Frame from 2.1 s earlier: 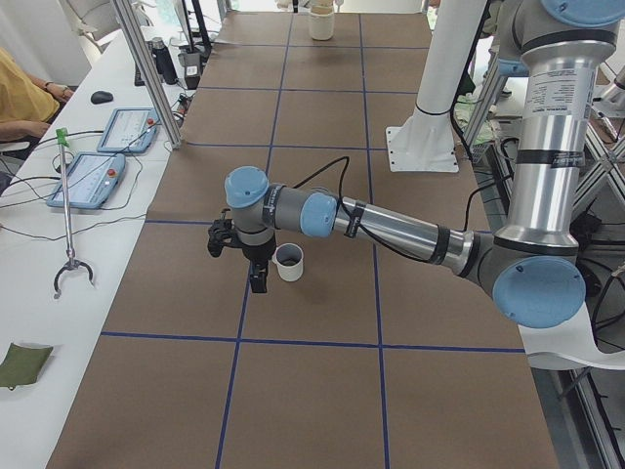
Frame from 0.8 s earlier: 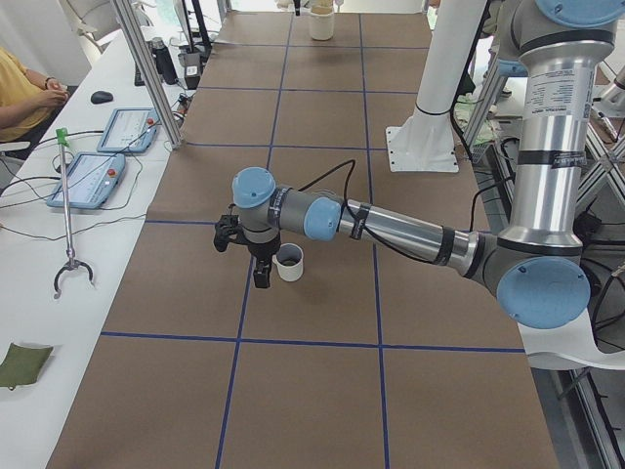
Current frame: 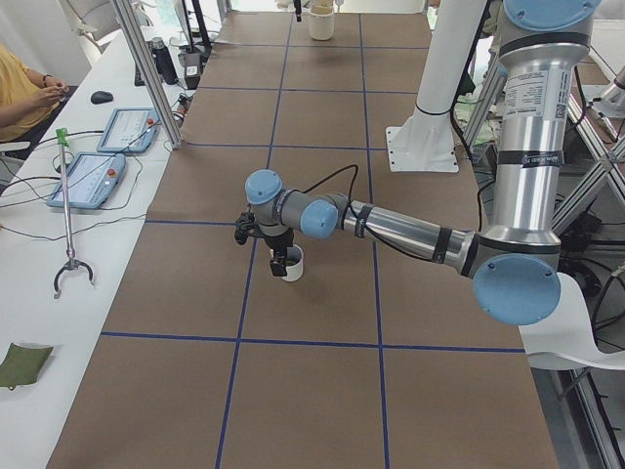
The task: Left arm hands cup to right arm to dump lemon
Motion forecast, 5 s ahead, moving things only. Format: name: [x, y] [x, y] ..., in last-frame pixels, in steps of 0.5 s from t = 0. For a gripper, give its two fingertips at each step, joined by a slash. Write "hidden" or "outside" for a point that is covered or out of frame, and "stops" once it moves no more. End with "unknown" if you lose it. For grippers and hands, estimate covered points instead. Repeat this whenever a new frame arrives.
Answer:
white cup: [289, 263] [289, 263] [289, 263] [289, 263] [286, 252] [283, 239] [275, 196] [266, 151] [259, 111] [257, 108] [258, 103]
robot's left gripper: [283, 274]/[289, 248] [286, 275]/[292, 249] [285, 276]/[292, 251] [281, 282]/[288, 257] [285, 278]/[289, 264] [275, 235]/[276, 234] [270, 168]/[270, 168] [269, 126]/[269, 125] [266, 111]/[266, 111] [265, 106]/[264, 106] [261, 103]/[261, 102]
robot's right gripper: [300, 22]/[299, 15] [300, 25]/[298, 18] [299, 26]/[297, 19] [299, 28]/[297, 21] [300, 29]/[298, 22] [299, 28]/[297, 21] [294, 28]/[291, 22] [283, 42]/[278, 35] [283, 61]/[275, 56] [286, 81]/[277, 74] [293, 95]/[285, 87]

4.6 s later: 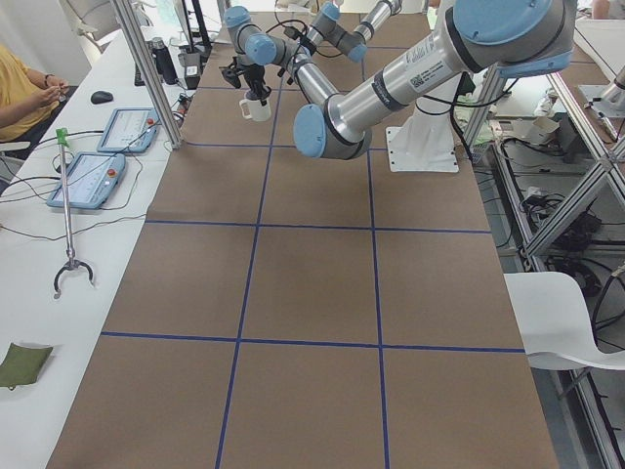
white cup: [257, 107] [259, 102] [261, 97] [266, 94] [274, 92] [280, 89] [282, 87] [284, 85] [287, 83] [291, 56] hidden
robot's left gripper: [264, 105]/[263, 104] [262, 101]/[261, 101] [268, 94]/[268, 94] [275, 93]/[275, 92] [282, 91]/[281, 91] [289, 89]/[288, 88] [293, 87]/[293, 86] [295, 87]/[291, 85] [293, 78]/[279, 65] [287, 79]/[272, 65] [286, 81]/[272, 67]
robot's right gripper: [288, 87]/[279, 79] [294, 97]/[286, 88] [289, 96]/[282, 86] [284, 91]/[278, 81] [284, 92]/[278, 82] [285, 94]/[279, 83] [285, 94]/[279, 84] [286, 96]/[280, 86] [288, 92]/[282, 84] [293, 69]/[287, 64] [281, 39]/[278, 37]

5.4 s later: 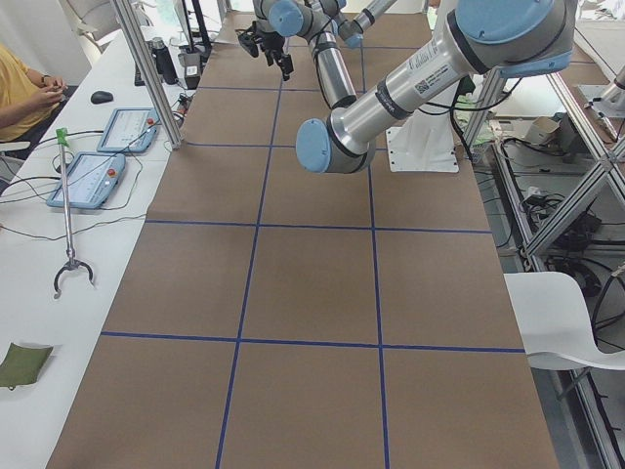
robot's left gripper: [287, 82]/[272, 68] [284, 87]/[270, 73] [282, 84]/[269, 70] [279, 78]/[266, 63] [274, 72]/[262, 55] [269, 65]/[257, 48] [268, 64]/[256, 46] [267, 63]/[255, 45] [267, 63]/[255, 45] [267, 63]/[256, 46] [269, 68]/[257, 51]
robot's right gripper: [278, 22]/[278, 23] outside/[299, 8] outside/[315, 8] outside/[321, 9] outside/[321, 6] outside/[322, 3] outside outside outside outside outside

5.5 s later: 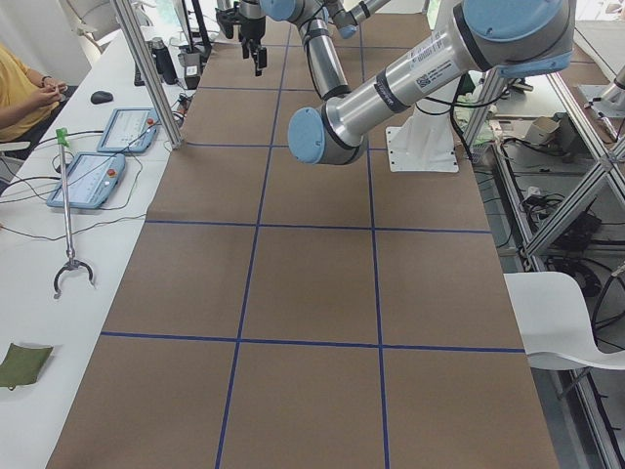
white cup: hidden hidden [259, 57] [258, 72] [265, 88] [272, 94] [273, 94] [274, 93] stops
robot's left gripper: [258, 77]/[247, 61] [246, 88]/[236, 73] [250, 88]/[241, 72] [256, 86]/[247, 70] [267, 87]/[258, 73] [279, 90]/[272, 78] [281, 90]/[276, 82] [282, 90]/[277, 82] [283, 91]/[279, 85] stops
robot's right gripper: outside/[278, 18] [263, 27]/[267, 45] [258, 54]/[258, 62] [260, 79]/[256, 74] [267, 98]/[261, 88] [273, 104]/[267, 94] [272, 100]/[268, 90] stops

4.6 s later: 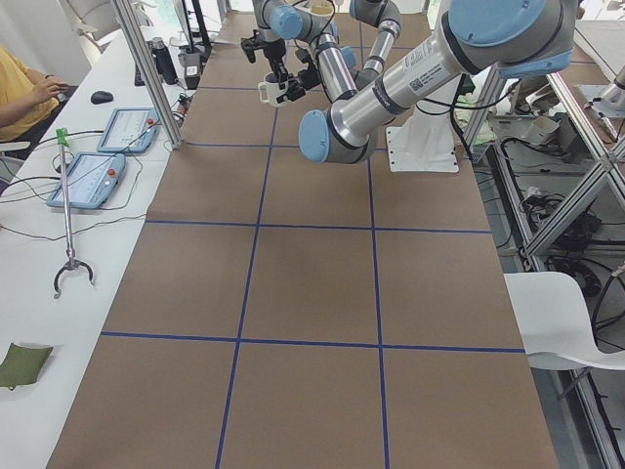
white cup: [274, 90] [275, 88] [270, 81] [256, 67] [265, 105] [285, 165] [293, 201] [299, 235] [304, 256] [304, 260] [304, 262]
robot's left gripper: [283, 90]/[281, 86] [282, 87]/[282, 86] [278, 79]/[278, 79] [263, 66]/[262, 65] [266, 104]/[266, 104] [286, 172]/[286, 171] [295, 223]/[295, 222] [298, 252]/[299, 251] [296, 263]/[299, 254] [265, 269]/[274, 244] [237, 280]/[244, 251]
robot's right gripper: [274, 97]/[269, 89] [276, 98]/[270, 89] [282, 105]/[276, 95] [281, 103]/[275, 93] [274, 89]/[269, 79] [265, 68]/[259, 59] [262, 42]/[258, 34] [281, 34]/[278, 23] [290, 34]/[288, 24] [291, 26]/[290, 16] [298, 12]/[300, 5]

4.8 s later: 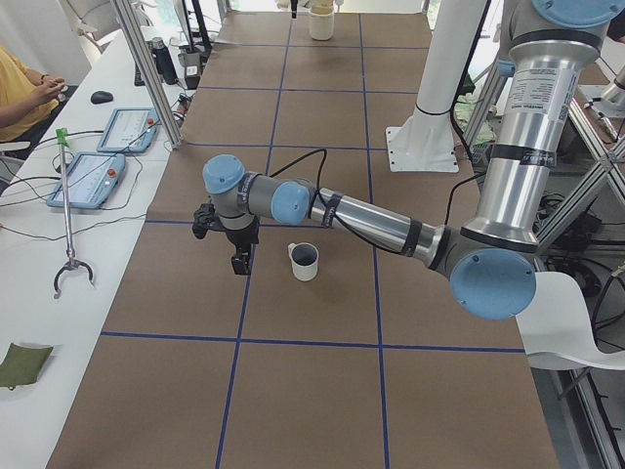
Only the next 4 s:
robot's left gripper: [248, 272]/[256, 244] [225, 295]/[233, 263] [222, 305]/[230, 273] [230, 310]/[237, 278] [249, 308]/[255, 274] [253, 308]/[259, 274] [258, 313]/[264, 280] stops
robot's right gripper: [295, 19]/[296, 10] [300, 8]/[304, 1] [303, 12]/[308, 5] [303, 15]/[307, 9] stops

